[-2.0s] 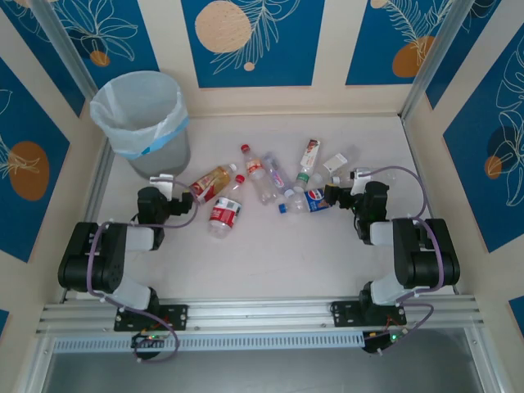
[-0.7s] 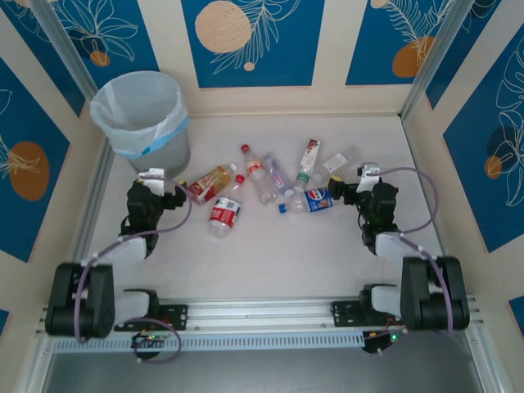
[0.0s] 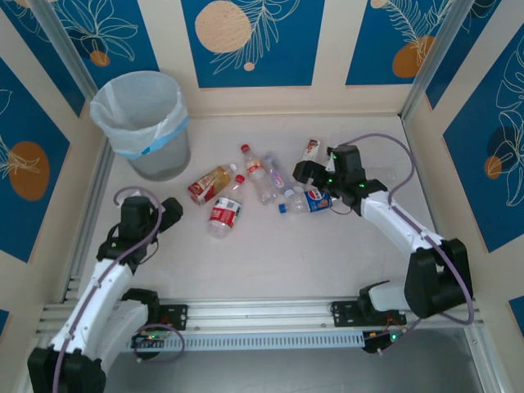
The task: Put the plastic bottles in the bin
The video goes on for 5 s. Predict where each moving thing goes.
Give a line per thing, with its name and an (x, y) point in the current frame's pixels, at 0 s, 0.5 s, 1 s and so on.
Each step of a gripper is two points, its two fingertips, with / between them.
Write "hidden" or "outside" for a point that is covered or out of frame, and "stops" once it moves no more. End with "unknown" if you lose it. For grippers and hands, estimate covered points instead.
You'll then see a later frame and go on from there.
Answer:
clear bottle with wide red and white label: (226, 209) (226, 209) (226, 209) (226, 209) (227, 208) (234, 188) (228, 151) (169, 95) (142, 92) (139, 98) hidden
robot's left gripper: (151, 222)/(174, 206) (194, 224)/(219, 217) (206, 218)/(234, 225) (207, 222)/(233, 232) (214, 222)/(232, 228) (217, 206)/(236, 212) (215, 174)/(235, 178) (156, 127)/(180, 125) (124, 115)/(147, 109) (118, 109)/(148, 101) (125, 106)/(154, 96)
robot's right gripper: (298, 171)/(321, 181) (277, 167)/(300, 175) (274, 169)/(296, 178) (274, 168)/(296, 177) (273, 166)/(296, 173) (276, 162)/(299, 170) (281, 154)/(303, 161) (281, 153)/(302, 161) (280, 154)/(302, 162) (281, 156)/(302, 164) (281, 165)/(305, 172)

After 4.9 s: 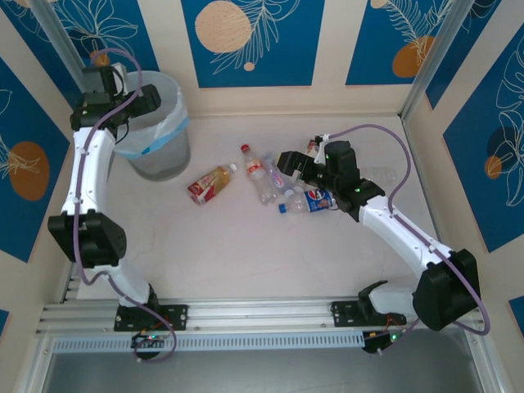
Pepsi bottle with blue cap: (316, 200) (316, 200) (316, 200) (316, 200) (317, 201) (318, 201) (307, 190) (288, 172) (271, 158) (267, 160) (263, 162)
robot's left gripper: (123, 106)/(152, 96) (163, 119)/(191, 113) (204, 154)/(226, 153) (207, 157)/(227, 157) (207, 158)/(227, 158) (206, 160)/(227, 160) (221, 167)/(241, 170) (245, 171)/(256, 178) (252, 163)/(256, 173) (257, 168)/(258, 175) (257, 169)/(258, 173)
robot's right gripper: (281, 159)/(303, 167) (307, 173)/(330, 186) (330, 182)/(343, 206) (317, 189)/(328, 213) (319, 192)/(328, 213) (320, 192)/(324, 201) (315, 177)/(319, 182) (287, 151)/(291, 153) (265, 149)/(268, 148) (255, 151)/(257, 150) (254, 151)/(256, 150)

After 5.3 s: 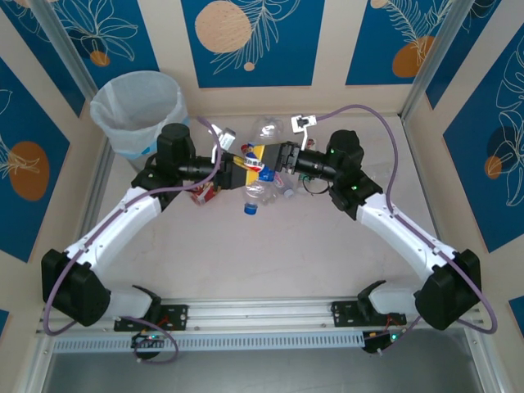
Pepsi bottle with blue cap: (261, 163) (245, 148) (228, 133) (207, 113) (163, 76) (140, 80) (141, 102) (144, 118) (144, 119) hidden (146, 121)
robot's left gripper: (257, 172)/(258, 175) (253, 168)/(255, 171) (236, 155)/(241, 157) (204, 123)/(211, 125) (162, 81)/(170, 82) (128, 85)/(139, 86) (130, 94)/(149, 94) (128, 93)/(160, 92) (138, 85)/(172, 82) (181, 129)/(212, 137) (190, 174)/(218, 183)
robot's right gripper: (255, 149)/(263, 147) (288, 136)/(307, 141) (293, 151)/(315, 159) (287, 154)/(309, 159) (287, 154)/(308, 159) (288, 155)/(309, 159) (288, 157)/(310, 161) (289, 158)/(311, 163) (286, 161)/(308, 167) (280, 166)/(304, 170) (273, 175)/(297, 177)

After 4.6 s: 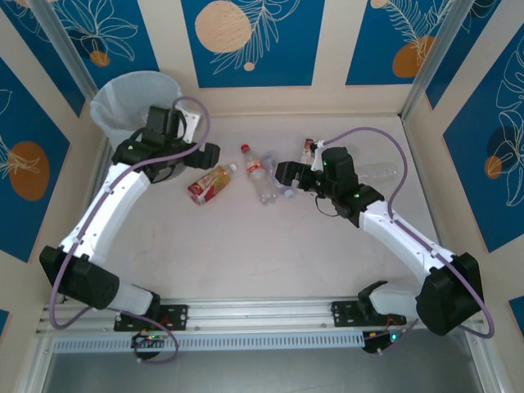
amber bottle with red and gold label: (210, 184) (210, 184) (210, 184) (210, 184) (212, 185) (210, 185) (213, 183) (214, 161) (215, 139) (190, 102) (147, 78)
robot's left gripper: (184, 144)/(214, 153) (192, 176)/(220, 186) (196, 175)/(221, 187) (194, 180)/(218, 192) (200, 183)/(218, 191) (201, 185)/(217, 193) (202, 183)/(218, 190) (206, 170)/(223, 176) (205, 140)/(224, 146) (177, 104)/(198, 108) (133, 83)/(156, 81)
robot's right gripper: (278, 169)/(302, 172) (272, 174)/(296, 177) (272, 174)/(296, 176) (272, 173)/(297, 175) (246, 211)/(268, 195) (238, 213)/(258, 197) (237, 212)/(257, 195) (239, 207)/(259, 189) (246, 192)/(269, 176) stops

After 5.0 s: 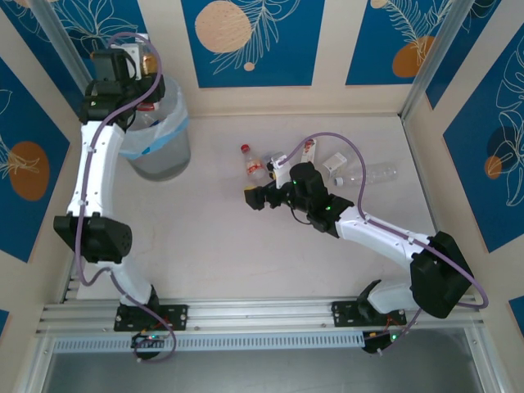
bottle with white label and green band: (307, 165) (307, 165) (307, 165) (307, 165) (307, 165) (307, 165) (307, 165) (306, 163) (302, 154) (275, 150) (254, 154)
robot's left gripper: (133, 82)/(156, 81) (129, 96)/(154, 94) (133, 94)/(163, 88) (167, 92)/(196, 88) (188, 138)/(215, 136) (183, 149)/(210, 146) (181, 152)/(208, 148) (181, 154)/(208, 151) (191, 157)/(216, 153) (221, 156)/(238, 150) (232, 150)/(247, 148)
robot's right gripper: (247, 189)/(270, 175) (247, 189)/(271, 176) (259, 182)/(284, 174) (296, 176)/(322, 180) (312, 175)/(333, 183) (298, 181)/(315, 187) (297, 180)/(312, 185) (298, 181)/(308, 184) (298, 177)/(308, 178) (276, 176)/(285, 171) (260, 181)/(268, 174)

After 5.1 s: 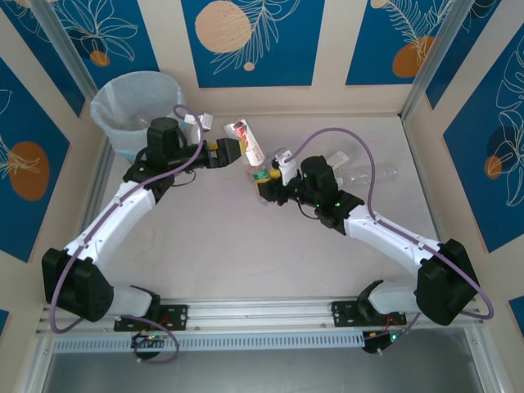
bottle with white label and green band: (250, 155) (238, 157) (237, 157) (235, 158) (232, 160) (228, 152) (190, 118) (151, 83) (135, 77) (147, 96) (153, 112)
robot's left gripper: (230, 150)/(245, 148) (228, 143)/(243, 142) (230, 144)/(240, 142) (228, 144)/(239, 142) (226, 146)/(237, 144) (221, 138)/(234, 137) (186, 98)/(202, 95) (130, 59)/(147, 50) (112, 72)/(130, 60) (127, 93)/(145, 79) (127, 97)/(149, 80)
robot's right gripper: (257, 182)/(265, 175) (246, 186)/(253, 179) (243, 186)/(250, 180) (238, 184)/(257, 170) (247, 180)/(269, 163) (249, 180)/(271, 161) (254, 175)/(278, 158) (260, 176)/(284, 162) (262, 176)/(286, 163) stops

